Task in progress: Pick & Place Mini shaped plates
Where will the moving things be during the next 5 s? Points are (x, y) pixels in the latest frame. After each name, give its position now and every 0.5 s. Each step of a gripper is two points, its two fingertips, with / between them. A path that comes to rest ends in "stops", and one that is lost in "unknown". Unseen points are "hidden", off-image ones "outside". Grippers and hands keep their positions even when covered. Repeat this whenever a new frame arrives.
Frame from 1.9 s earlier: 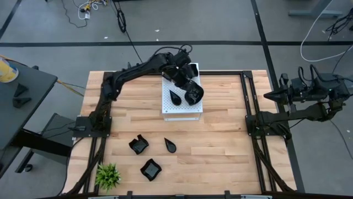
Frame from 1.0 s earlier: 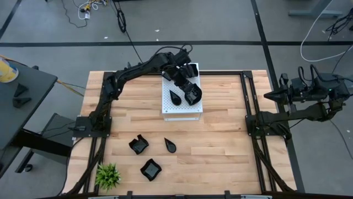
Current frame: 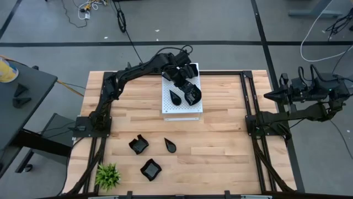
robot's left gripper: (188, 91)/(188, 91) (187, 90)/(189, 91) (187, 90)/(189, 91) (185, 88)/(188, 91) (177, 98)/(179, 102) (177, 111)/(179, 116) (172, 120)/(174, 125) (159, 128)/(161, 132) (147, 129)/(148, 134) (131, 135)/(134, 140) (130, 137)/(135, 144)

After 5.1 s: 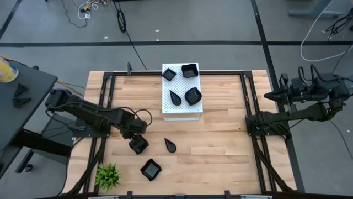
black notched square dish: (139, 144) (139, 144) (139, 144) (139, 144) (139, 145) (140, 145) (146, 142) (160, 120) (171, 90) (181, 77) (191, 64)
robot's left gripper: (131, 138)/(136, 144) (132, 139)/(137, 144) (132, 140)/(137, 144) (133, 141)/(135, 143) (134, 143)/(134, 144) (134, 145)/(135, 145) (140, 142)/(140, 142) (154, 119)/(155, 120) (167, 92)/(167, 92) (182, 76)/(182, 76) (187, 69)/(187, 69)

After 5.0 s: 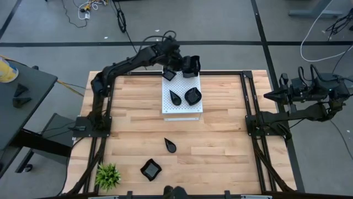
robot's left gripper: (187, 69)/(187, 69) (186, 71)/(186, 71) (185, 72)/(185, 72) (183, 73)/(185, 72) (183, 74)/(187, 73) (186, 79)/(190, 80) (176, 105)/(178, 110) (173, 122)/(175, 127) (165, 134)/(167, 139) (158, 141)/(162, 145) (158, 143)/(164, 144)

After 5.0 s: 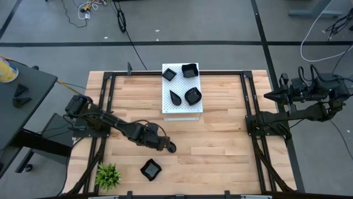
black teardrop dish: (170, 146) (170, 146) (171, 146) (171, 146) (172, 146) (171, 146) (169, 145) (166, 144) (167, 133) (170, 115) (173, 103)
robot's left gripper: (158, 143)/(164, 144) (162, 142)/(167, 140) (167, 141)/(172, 140) (167, 143)/(172, 142) (167, 142)/(170, 142) (168, 142)/(169, 142) (168, 143)/(168, 143) (161, 142)/(162, 142) (165, 125)/(165, 125) (169, 107)/(169, 107) (167, 94)/(167, 94)

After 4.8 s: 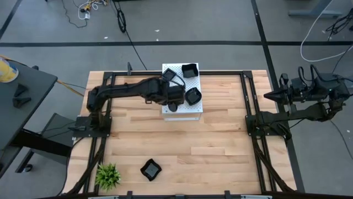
black teardrop dish: (172, 104) (174, 101) (175, 99) stops
robot's left gripper: (168, 99)/(168, 99) (171, 93)/(171, 93) (172, 94)/(173, 94) (172, 94)/(174, 94) (170, 93)/(173, 93) (174, 99)/(177, 100) (177, 104)/(177, 104) stops

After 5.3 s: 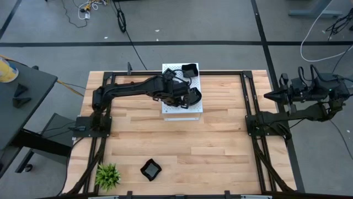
robot's left gripper: (175, 103)/(176, 103) (173, 117)/(174, 118) (171, 125)/(173, 126) (165, 133)/(170, 138) (151, 147)/(155, 152) (142, 163)/(145, 168) (137, 166)/(141, 172) (140, 164)/(144, 170) (143, 163)/(147, 168) (144, 165)/(148, 170) (143, 167)/(146, 171)

